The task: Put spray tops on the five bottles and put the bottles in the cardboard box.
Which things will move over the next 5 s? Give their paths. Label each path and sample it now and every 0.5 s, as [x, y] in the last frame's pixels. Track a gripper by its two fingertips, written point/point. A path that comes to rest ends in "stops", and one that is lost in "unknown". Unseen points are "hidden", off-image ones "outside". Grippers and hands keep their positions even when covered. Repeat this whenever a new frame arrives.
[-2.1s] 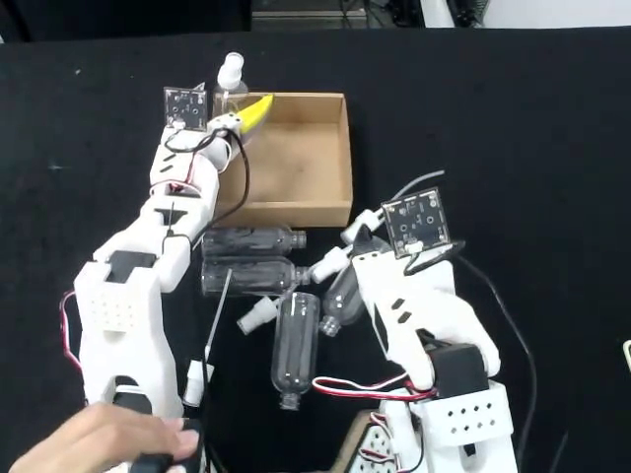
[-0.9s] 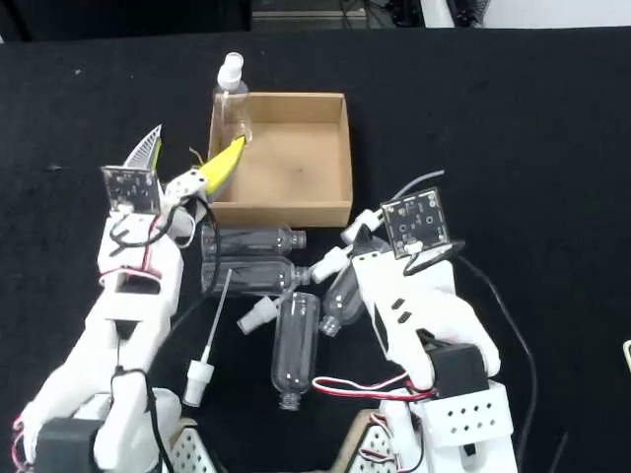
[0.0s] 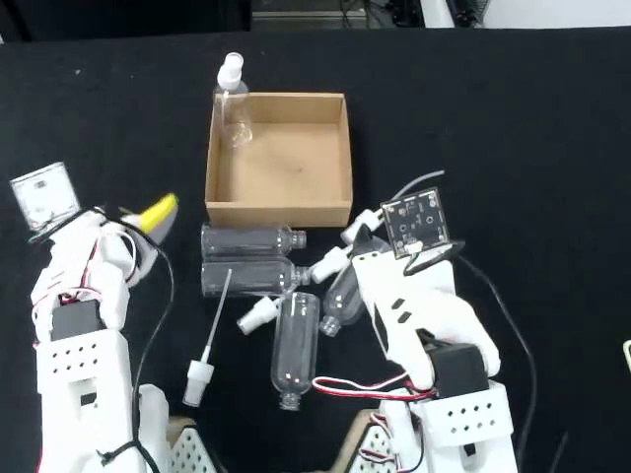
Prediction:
white spray top with tube: [205, 355] [205, 355] [205, 355] [205, 355] [205, 355] [205, 355] [205, 355] [212, 345] [213, 327] hidden [202, 284]
left gripper: [91, 211]/[175, 195] [166, 284]/[217, 307] [163, 284]/[210, 312] [161, 284]/[203, 316] [170, 335]/[214, 374] [178, 350]/[220, 379] [187, 365]/[226, 383] [206, 350]/[227, 360] [242, 320]/[259, 330] [258, 303]/[273, 313] [182, 298]/[196, 311]
right gripper: [362, 226]/[373, 227] [362, 221]/[373, 223] [362, 221]/[373, 223] [362, 221]/[373, 223] [362, 221]/[373, 223] [362, 221]/[373, 223] [362, 221]/[373, 223] [364, 222]/[375, 223] [438, 225]/[449, 227] [521, 223]/[533, 225] [454, 218]/[466, 219]

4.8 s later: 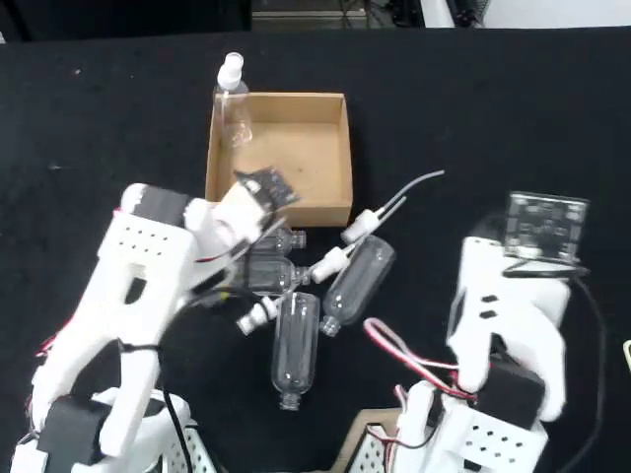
white spray top with tube: [227, 275] [166, 298] [163, 297] stops
clear plastic bottle: [357, 284] [357, 284] [357, 284] [357, 284] [357, 284] [357, 284] [357, 284] [360, 296] [363, 307] [464, 289] [511, 292]
left gripper: [206, 291]/[220, 302] [146, 309]/[161, 324] [131, 291]/[151, 308] [116, 273]/[140, 293] [103, 258]/[130, 282] [107, 265]/[132, 287] stops
right gripper: [487, 217]/[499, 218] [405, 221]/[416, 221] [388, 247]/[397, 238] [371, 274]/[378, 255] [352, 299]/[357, 267] [371, 311]/[341, 275] [371, 305]/[338, 283] [374, 318]/[345, 290] [377, 330]/[351, 298] [456, 305]/[475, 281] [488, 296]/[527, 277]

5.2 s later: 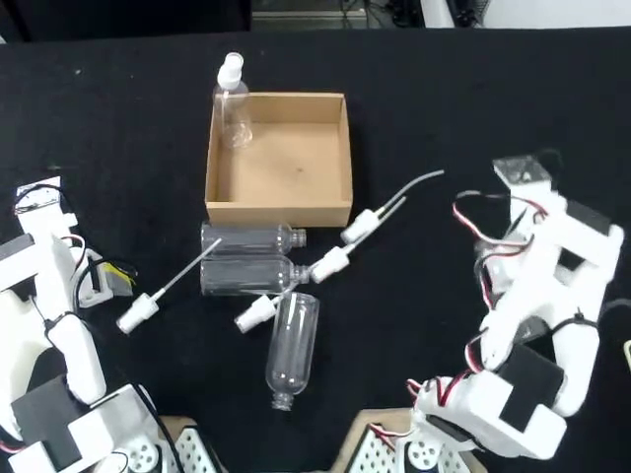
white spray top with tube: [159, 295] [159, 295] [159, 295] [159, 295] [159, 295] [159, 295] [159, 295] [159, 295] [157, 291] [149, 274] [143, 260]
clear plastic bottle: [516, 299] [506, 303] hidden hidden hidden [458, 230] [395, 188] [373, 202] [354, 214] [346, 220] [339, 225]
left gripper: [109, 265]/[135, 287] [111, 266]/[137, 289] [111, 266]/[137, 289] [111, 266]/[137, 289] [111, 266]/[137, 289] [108, 263]/[134, 286] [108, 268]/[132, 290] [119, 289]/[140, 311] [124, 299]/[143, 320] [104, 264]/[124, 280] [88, 237]/[106, 251]
right gripper: [489, 298]/[528, 279] [475, 303]/[518, 283] [473, 301]/[516, 283] [470, 299]/[514, 284] [471, 285]/[515, 272] [435, 232]/[479, 222] [368, 188]/[413, 177] [349, 206]/[392, 192] [332, 222]/[373, 205] [323, 228]/[365, 211] [317, 234]/[358, 215]

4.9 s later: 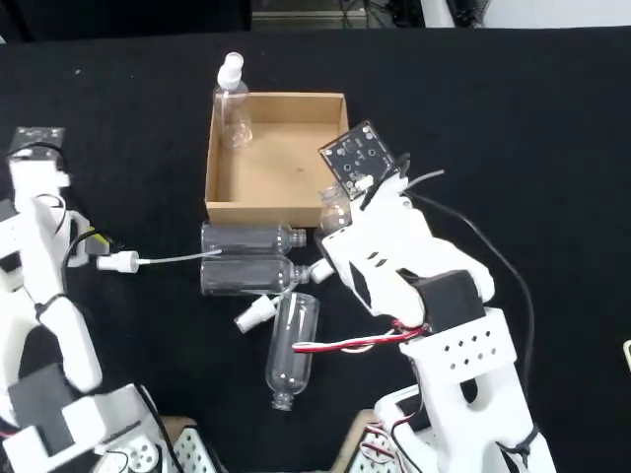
white spray top with tube: [143, 260] [143, 260] [143, 260] [143, 260] [109, 265] [59, 272] hidden hidden hidden hidden [75, 187]
clear plastic bottle: [339, 225] [339, 225] [339, 225] [339, 227] [339, 228] [339, 228] [339, 228] [339, 228] [339, 228] [333, 217] [322, 198]
left gripper: [89, 236]/[109, 247] [84, 242]/[95, 266] [101, 248]/[99, 292] [112, 250]/[109, 279] [86, 250]/[83, 271] [28, 248]/[34, 265] [12, 256]/[33, 269] [20, 269]/[40, 282] [25, 271]/[45, 285] [41, 217]/[64, 227] [67, 128]/[95, 132]
right gripper: [317, 234]/[358, 215] [317, 234]/[358, 215] [317, 234]/[358, 215] [317, 235]/[358, 216] [317, 236]/[358, 217] [317, 236]/[358, 217] [317, 236]/[358, 217] [317, 236]/[358, 217] [317, 236]/[358, 217] [305, 216]/[348, 195] [287, 182]/[332, 160]

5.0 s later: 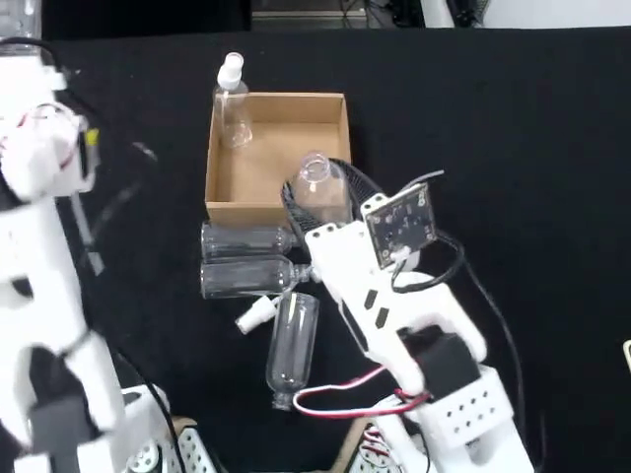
white spray top with tube: [75, 187] [188, 79] [278, 58] [281, 67] [275, 70] [279, 73] [281, 76] [282, 78] [328, 102] [297, 73] [307, 107]
left gripper: [67, 128]/[95, 132] [165, 40]/[211, 46] [252, 20]/[305, 27] [258, 28]/[307, 37] [250, 30]/[298, 39] [257, 31]/[304, 43] [261, 33]/[308, 46] [263, 33]/[312, 48] [326, 61]/[368, 81] [280, 27]/[329, 43] [297, 67]/[338, 84]

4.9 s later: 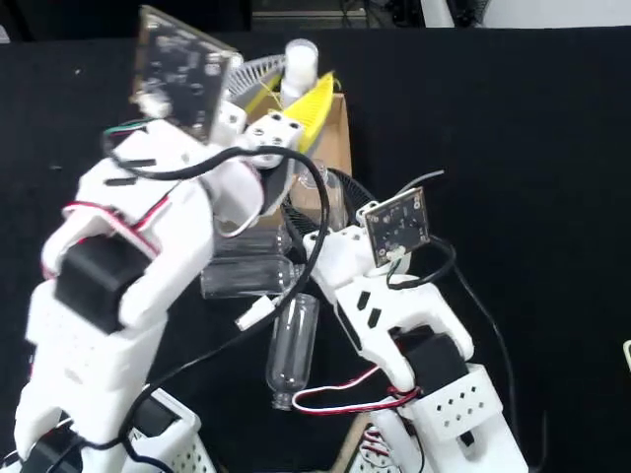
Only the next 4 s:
white spray top with tube: [303, 98] [324, 143] [315, 173] [349, 170] [364, 125] [345, 93] [340, 98] [335, 106] [335, 96]
clear plastic bottle: [319, 203] [319, 203] [319, 203] [349, 201] [362, 159] [344, 126] [337, 125] [332, 131] [332, 119]
left gripper: [292, 56]/[333, 73] [315, 110]/[355, 129] [261, 90]/[306, 105] [151, 132]/[199, 136] [137, 203]/[174, 206] [163, 217]/[196, 221] [172, 217]/[204, 223] [173, 221]/[205, 228] [174, 222]/[205, 229]
right gripper: [284, 189]/[329, 169] [284, 189]/[329, 169] [284, 189]/[329, 169] [313, 179]/[366, 162] [324, 131]/[384, 118] [316, 104]/[363, 97] [312, 101]/[357, 94] [308, 107]/[352, 100] [308, 95]/[353, 89]

